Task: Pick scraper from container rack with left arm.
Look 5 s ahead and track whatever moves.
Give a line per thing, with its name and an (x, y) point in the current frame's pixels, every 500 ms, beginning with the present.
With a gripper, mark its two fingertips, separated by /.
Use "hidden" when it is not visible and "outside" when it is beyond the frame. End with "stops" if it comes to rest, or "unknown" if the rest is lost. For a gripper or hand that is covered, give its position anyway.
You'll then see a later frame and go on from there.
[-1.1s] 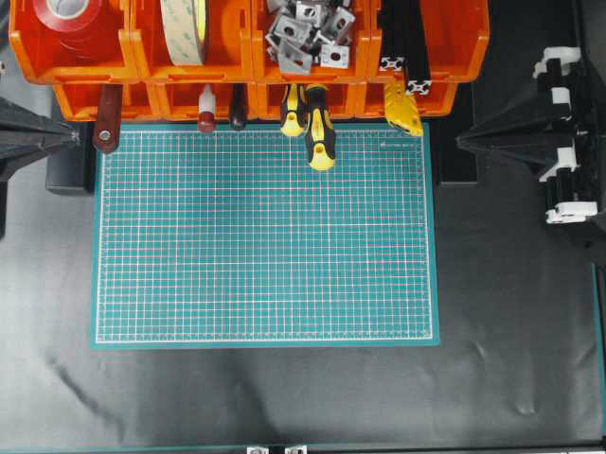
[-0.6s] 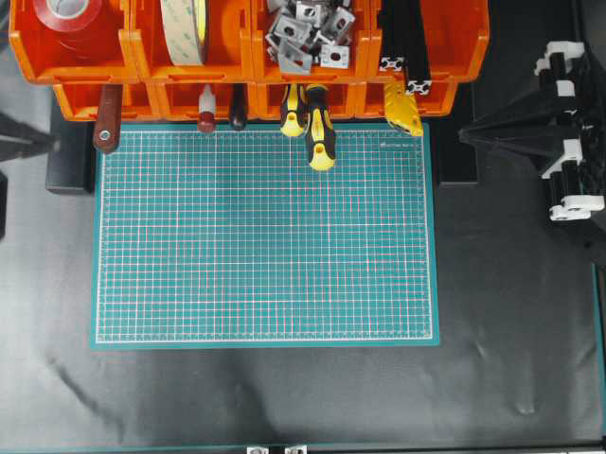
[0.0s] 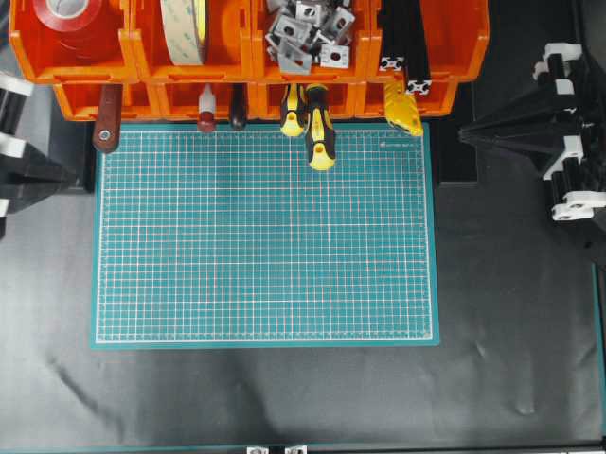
scraper with wooden handle: (111, 87) (111, 87) (111, 87) (111, 87) (111, 87) (111, 85) (105, 116) (175, 172) (262, 230) (290, 223) (300, 223)
robot's left gripper: (77, 171)/(75, 178) (81, 149)/(82, 155) (93, 158)/(94, 166) (106, 103)/(117, 174) (110, 99)/(119, 165) (112, 113)/(118, 146) (88, 152)/(93, 175) (85, 250)/(84, 270) (241, 282)/(233, 297) (281, 246)/(271, 259) (288, 252)/(278, 265)
robot's right gripper: (483, 119)/(481, 108) (483, 119)/(482, 108) (482, 121)/(481, 109) (488, 119)/(487, 108) (489, 120)/(487, 109) (489, 120)/(488, 109) (488, 121)/(487, 110) (489, 120)/(488, 109) (490, 114)/(488, 104) stops

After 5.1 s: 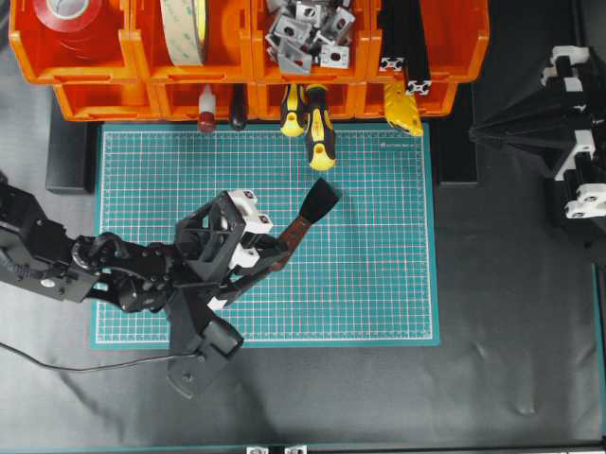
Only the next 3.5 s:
scraper with wooden handle: (301, 224) (300, 227) (284, 244) (274, 245) (265, 241) (259, 238) stops
robot's left gripper: (291, 252)/(281, 265) (305, 233)/(277, 273) (263, 230)/(251, 299) (211, 225)/(219, 297) (76, 163)/(70, 246) outside outside outside
robot's right gripper: (493, 112)/(492, 102) (494, 112)/(492, 102) (491, 115)/(489, 105) (490, 115)/(488, 105) (513, 109)/(511, 98) (527, 106)/(525, 95) (527, 106)/(525, 95) (532, 107)/(530, 96)

